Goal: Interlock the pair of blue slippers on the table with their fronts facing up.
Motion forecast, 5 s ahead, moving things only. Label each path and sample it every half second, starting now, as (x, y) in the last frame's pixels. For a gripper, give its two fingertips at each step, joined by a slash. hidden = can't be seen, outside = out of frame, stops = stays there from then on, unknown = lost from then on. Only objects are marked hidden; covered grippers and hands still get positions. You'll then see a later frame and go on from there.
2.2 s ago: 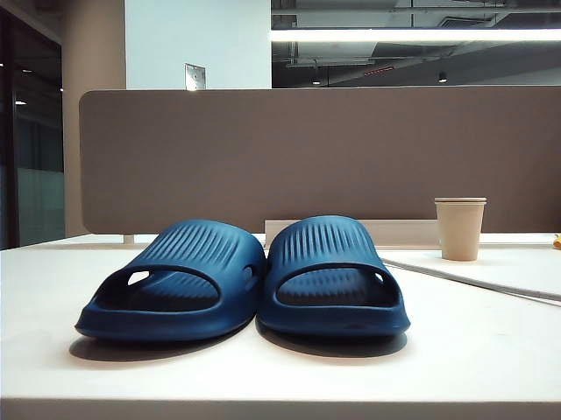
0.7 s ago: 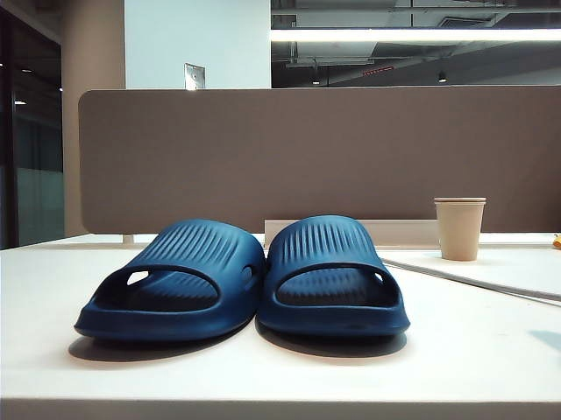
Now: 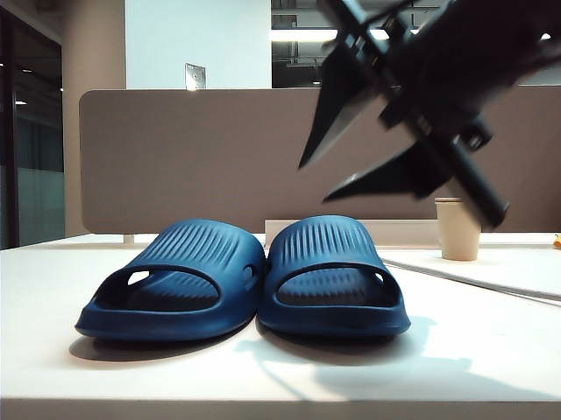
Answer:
robot's left gripper: outside outside outside outside outside outside outside outside outside outside outside/(4, 167)
robot's right gripper: (303, 163)/(325, 193) (305, 194)/(320, 225) (320, 233)/(337, 263) (309, 266)/(324, 296) (294, 219)/(310, 250) (336, 218)/(361, 250) (355, 242)/(381, 275) (329, 283)/(350, 319) (332, 294)/(353, 330) (340, 306)/(360, 342) (350, 311)/(369, 348)

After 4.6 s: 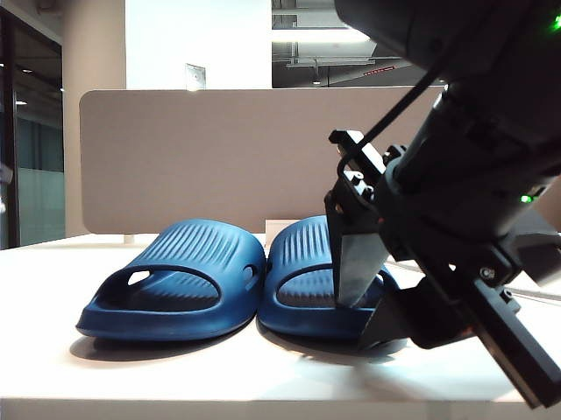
blue slipper: (331, 278) (331, 278) (329, 277) (329, 274) (347, 255) (363, 211) (358, 191) (349, 193) (347, 195) (347, 195) (345, 190)
blue slipper: (176, 283) (176, 283) (175, 283) (171, 283) (165, 283) stops
robot's left gripper: outside/(0, 178) outside/(4, 167) outside/(5, 166) outside/(5, 165) outside/(5, 163) outside outside outside outside (15, 214)/(32, 201) outside/(30, 223)
robot's right gripper: (341, 311)/(360, 348) (354, 310)/(372, 346) (341, 314)/(356, 348) (350, 322)/(356, 332) (374, 285)/(381, 293) (431, 216)/(439, 221) (420, 186)/(427, 191) (414, 187)/(421, 192) (413, 187)/(420, 193) (411, 187)/(418, 193) (408, 180)/(415, 186)

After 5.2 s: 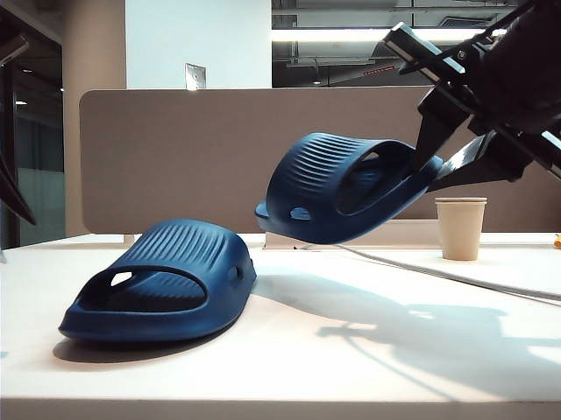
blue slipper: (345, 188) (343, 188) (340, 189) (340, 189) (339, 190) (335, 192) (328, 192) (330, 192) (353, 191) (400, 185) (440, 196)
blue slipper: (163, 283) (163, 283) (163, 283) (163, 283) (165, 283) (168, 282) (170, 282) (189, 280) (200, 271) (195, 254) (153, 237)
robot's left gripper: (2, 253)/(36, 224) (23, 284)/(54, 250) (28, 310)/(82, 250) (29, 331)/(80, 272) (77, 345)/(126, 287) (78, 335)/(124, 282) (95, 344)/(139, 292) (138, 340)/(151, 325) (149, 314)/(158, 306) (117, 241)/(126, 238) (41, 202)/(48, 203)
robot's right gripper: (408, 181)/(415, 186) (404, 181)/(411, 186) (404, 181)/(411, 186) (404, 182)/(411, 187) (403, 182)/(409, 188) (400, 184)/(407, 190) (394, 184)/(401, 190) (394, 184)/(400, 190) (427, 170)/(434, 175) (487, 165)/(494, 170) (545, 151)/(552, 155)

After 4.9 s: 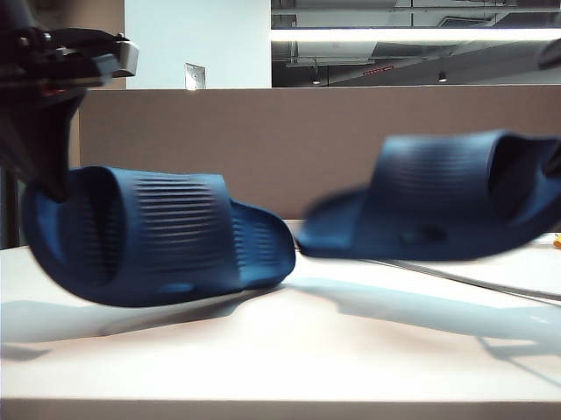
blue slipper: (443, 199) (428, 179) (418, 173) (412, 173) (394, 198) (374, 213) (355, 221) (336, 227) (328, 227) (321, 233) (315, 235)
blue slipper: (156, 237) (138, 236) (122, 227) (127, 216) (129, 247) (134, 262) (142, 264) (153, 266) (173, 262) (177, 262) (178, 261)
robot's left gripper: (60, 197)/(67, 198) outside outside/(4, 184) (3, 176)/(8, 172) (9, 215)/(13, 212) (5, 232)/(9, 230) (20, 236)/(24, 234) (47, 252)/(50, 251) (70, 245)/(73, 244) (80, 240)/(82, 240) (86, 238)/(89, 237)
robot's right gripper: (549, 171)/(557, 176) (557, 123)/outside (547, 116)/(552, 121) (549, 119)/(553, 123) (526, 163)/(530, 167) (477, 167)/(481, 169) (436, 186)/(439, 188) (427, 203)/(430, 204) (414, 196)/(416, 196) (392, 224)/(394, 224) (385, 227)/(388, 227)

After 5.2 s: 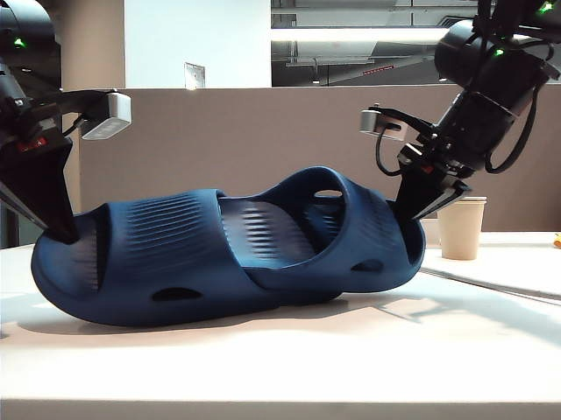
blue slipper: (313, 235) (296, 234) (284, 235) (277, 235) (277, 235) (280, 234) (285, 233) (290, 231) (291, 227) (287, 222) (284, 224)
blue slipper: (178, 261) (179, 262) (178, 263) (177, 266) (179, 264) (186, 260) (192, 258) (199, 256) (202, 254) (197, 256) (205, 262)
robot's left gripper: (89, 237)/(92, 236) (93, 236)/(97, 235) (98, 235)/(101, 234) (93, 245)/(97, 244) (92, 244)/(96, 244) (96, 238)/(99, 238) (96, 236)/(100, 236) (98, 235)/(102, 235) (95, 236)/(99, 236) (98, 242)/(102, 242) (109, 257)/(115, 256)
robot's right gripper: (381, 228)/(384, 228) (354, 227)/(358, 227) (336, 236)/(339, 236) (323, 241)/(327, 240) (328, 242)/(334, 240) (344, 241)/(359, 237) (358, 240)/(373, 237) (370, 232)/(393, 234) (423, 212)/(446, 219) (417, 141)/(438, 153) (417, 102)/(438, 116)

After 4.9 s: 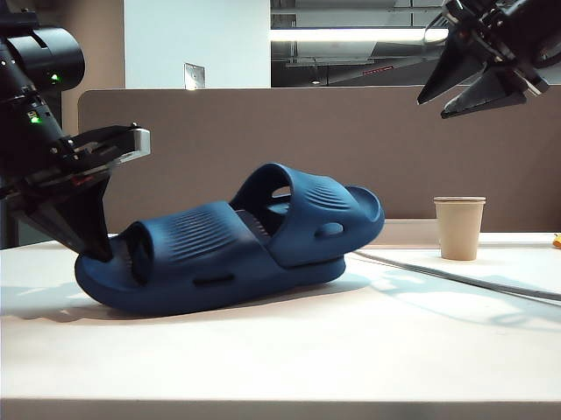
blue slipper: (202, 262) (210, 264) (210, 268) stops
robot's left gripper: (106, 259)/(113, 258) (106, 253)/(120, 252) (101, 254)/(124, 251) (125, 156)/(146, 145) outside outside outside outside outside outside outside
robot's right gripper: (417, 101)/(438, 115) (414, 104)/(435, 119) (412, 102)/(432, 118) (410, 43)/(429, 64) outside outside outside outside outside outside outside

